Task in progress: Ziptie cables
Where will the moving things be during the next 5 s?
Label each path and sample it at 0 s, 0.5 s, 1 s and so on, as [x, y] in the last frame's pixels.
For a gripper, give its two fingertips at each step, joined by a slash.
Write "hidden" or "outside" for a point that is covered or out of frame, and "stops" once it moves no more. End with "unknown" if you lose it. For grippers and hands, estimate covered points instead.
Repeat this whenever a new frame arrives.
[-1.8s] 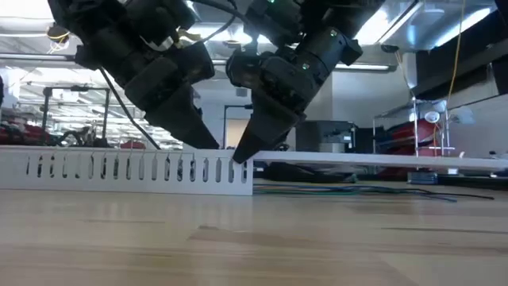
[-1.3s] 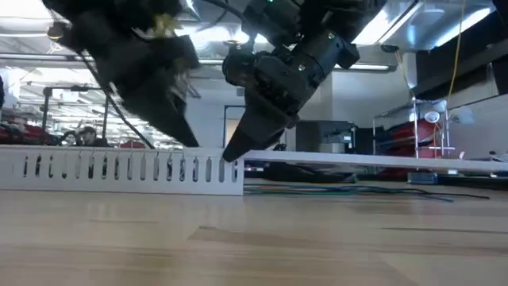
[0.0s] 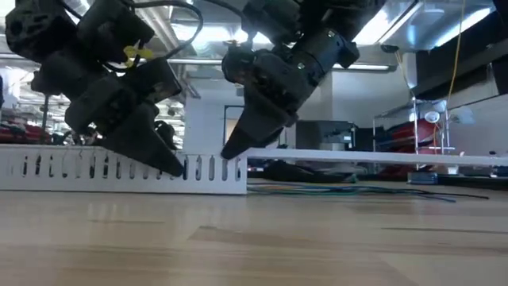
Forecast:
long white duct cover: [365, 156] [349, 156] [344, 156] [344, 156] [340, 156] [336, 155] [335, 155] [337, 154] [334, 154] [327, 154] [320, 154]
left gripper: [180, 176]/[183, 165] [175, 177]/[181, 166] [166, 172]/[174, 164] [124, 153]/[145, 152] [118, 155]/[139, 152] [122, 163]/[140, 154] [123, 165]/[140, 155] [125, 161]/[140, 152] [124, 156]/[138, 149] [112, 156]/[132, 149] [99, 156]/[126, 150]
right gripper: [225, 158]/[233, 153] [188, 159]/[199, 153] [177, 161]/[189, 154] [179, 161]/[190, 154] [176, 162]/[188, 155] [173, 164]/[185, 156] [169, 164]/[181, 156] [169, 164]/[181, 156] [164, 164]/[177, 156] [152, 164]/[167, 156] [140, 164]/[156, 156]

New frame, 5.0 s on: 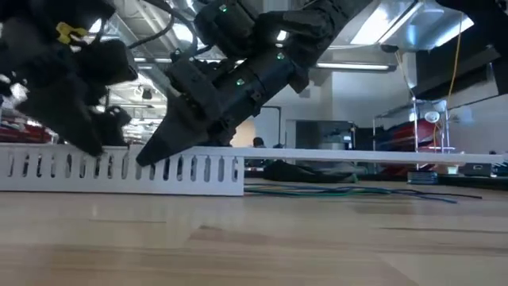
long white duct cover: [320, 154] [321, 154] [323, 154] [325, 154] [325, 154] [325, 154] [325, 154] [325, 154] [325, 154] [323, 151] [308, 148]
bundle of coloured cables: [291, 188] [295, 189] [299, 189] stops
left gripper: [99, 156]/[126, 150] [108, 161]/[131, 153] [117, 166]/[136, 156] [125, 172]/[141, 160] [125, 172]/[141, 160] [125, 172]/[141, 160] [125, 172]/[141, 160] [126, 172]/[142, 160] [127, 172]/[142, 160] [127, 169]/[141, 158] [117, 170]/[134, 157]
right gripper: [140, 164]/[156, 156] [136, 161]/[152, 154] [133, 157]/[149, 152] [129, 153]/[145, 149] [160, 118]/[172, 122] [191, 83]/[198, 95] [222, 48]/[225, 68] [216, 99]/[222, 113] [186, 152]/[199, 148] [186, 154]/[198, 148] [165, 150]/[180, 146]

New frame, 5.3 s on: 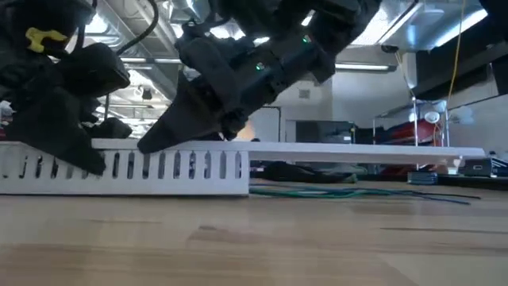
white slotted cable duct: [124, 168] [125, 168] [120, 167] [120, 167] [121, 168] [122, 168] [120, 168] [120, 168] [121, 169] [134, 170] [138, 171]
long white duct cover: [287, 149] [296, 150] [292, 152] [290, 152] [288, 152] [280, 150] [261, 147] [258, 150] [267, 153] [283, 154] [287, 155]
bundle of coloured cables: [297, 190] [298, 190] [292, 189] [292, 189] [294, 189] [295, 189] [291, 189] [290, 189] [294, 189] [309, 190] [314, 191]
black zip tie: hidden hidden hidden hidden hidden [89, 150] [77, 149] [75, 148] [82, 148] [109, 150] [117, 151]
left gripper: [102, 175]/[124, 159] [107, 174]/[127, 159] [110, 170]/[128, 161] [66, 144]/[95, 144] [80, 157]/[99, 150] [87, 165]/[102, 154] [93, 160]/[107, 151] [88, 146]/[111, 143] [9, 133]/[45, 146] [70, 145]/[92, 147] [86, 150]/[107, 146]
right gripper: [141, 152]/[159, 148] [143, 153]/[160, 148] [136, 151]/[154, 147] [136, 151]/[154, 147] [136, 153]/[153, 148] [123, 151]/[141, 147] [99, 150]/[119, 146] [100, 151]/[119, 147] [112, 154]/[130, 149] [140, 157]/[156, 151] [147, 158]/[162, 152]

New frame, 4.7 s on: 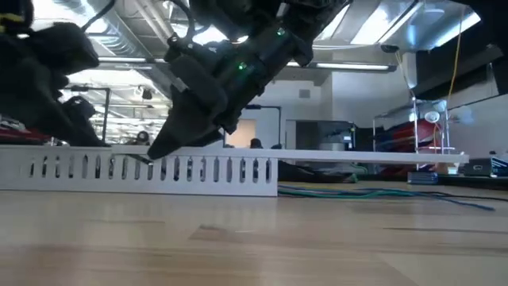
white slotted cable duct: [139, 171] [137, 171] [136, 171] [137, 169] [138, 164] [137, 159] [151, 166] [185, 172] [187, 171] [185, 163] [183, 164]
long white duct cover: [290, 155] [286, 155] [284, 155] [274, 153] [265, 150] [260, 148] [289, 152] [340, 156] [342, 154] [337, 149] [337, 149]
bundle of coloured cables: [315, 191] [314, 191] [312, 191] [313, 191] [315, 190] [314, 188] [332, 190] [378, 192] [380, 191] [378, 187] [376, 187]
black zip tie: [119, 151] [116, 151] [114, 151] [114, 150] [117, 146] [119, 141] [145, 148] [186, 151] [175, 147] [190, 141] [193, 142]
left gripper: [93, 149]/[110, 147] [82, 151]/[106, 146] [84, 166]/[101, 155] [86, 167]/[102, 156] [96, 164]/[109, 154] [112, 160]/[120, 151] [140, 167]/[148, 156] [198, 176]/[198, 165] [165, 147]/[172, 143] [142, 146]/[153, 137] [165, 124]/[171, 119]
right gripper: [150, 158]/[165, 152] [145, 158]/[160, 152] [142, 158]/[158, 152] [124, 154]/[141, 149] [112, 147]/[130, 143] [110, 140]/[127, 137] [196, 118]/[209, 127] [227, 121]/[237, 132] [223, 121]/[233, 132] [208, 137]/[220, 141] [205, 140]/[219, 145]

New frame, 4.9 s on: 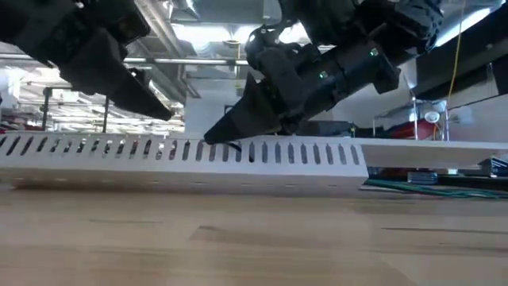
white slotted cable duct: [183, 163] [183, 170] [183, 172] [183, 172] [182, 172] [181, 172] [179, 171] stops
long white duct cover: [337, 149] [337, 154] [337, 156] [335, 156] [331, 156] [328, 156] [324, 156] stops
bundle of coloured cables: [376, 186] [376, 190] [376, 191] [375, 191] [374, 191] [373, 191] [371, 190] stops
black zip tie: [194, 141] [189, 149] [187, 152] [188, 152] [189, 152] [191, 152] [191, 153] [188, 153] stops
left gripper: [167, 120]/[172, 114] [156, 141]/[163, 138] [168, 132]/[174, 128] [174, 132]/[179, 124] [164, 152]/[171, 139] [154, 172]/[164, 154] [149, 180]/[159, 161] [147, 181]/[156, 163] [145, 181]/[153, 164] stops
right gripper: [206, 141]/[219, 145] [205, 138]/[217, 145] [205, 137]/[216, 145] [205, 137]/[216, 145] [205, 137]/[216, 145] [205, 137]/[216, 145] [203, 140]/[214, 146] [198, 145]/[210, 146] [193, 149]/[206, 147] [193, 154]/[206, 150] [194, 158]/[206, 152]

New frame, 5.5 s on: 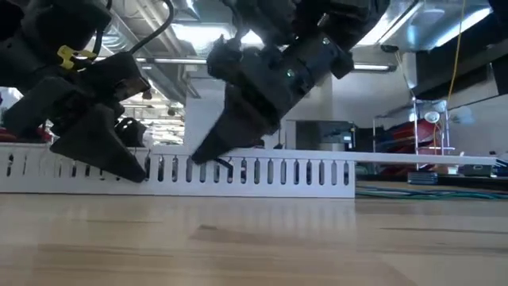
white slotted cable duct: [177, 172] [177, 172] [173, 172] [163, 172] [165, 172] [163, 171] [158, 170] [153, 170] stops
long white duct cover: [323, 156] [323, 156] [292, 155] [268, 155] [272, 154] [266, 154] [254, 153] [242, 153] [247, 154] [256, 154] [249, 154]
bundle of coloured cables: [369, 191] [369, 191] [364, 191] [349, 191] [352, 191] [349, 191] [344, 190] [338, 189] [339, 189] [337, 190] [333, 190]
black zip tie: [184, 153] [184, 153] [171, 153] [151, 152] [156, 152] [153, 151] [144, 150] [135, 148] [127, 149] [118, 150] [113, 150]
left gripper: [142, 182]/[151, 164] [142, 182]/[151, 164] [129, 184]/[141, 165] [127, 192]/[135, 170] [132, 149]/[138, 140] [113, 128]/[125, 133] [77, 123]/[100, 140] [42, 117]/[76, 148] [0, 111]/[43, 142] [0, 135]/[37, 153] [4, 132]/[42, 149]
right gripper: [194, 163]/[206, 155] [190, 161]/[202, 154] [142, 160]/[158, 153] [112, 159]/[130, 153] [137, 166]/[152, 157] [145, 168]/[159, 158] [141, 166]/[156, 157] [138, 164]/[154, 156] [147, 169]/[161, 159] [150, 175]/[164, 162] [151, 175]/[164, 162]

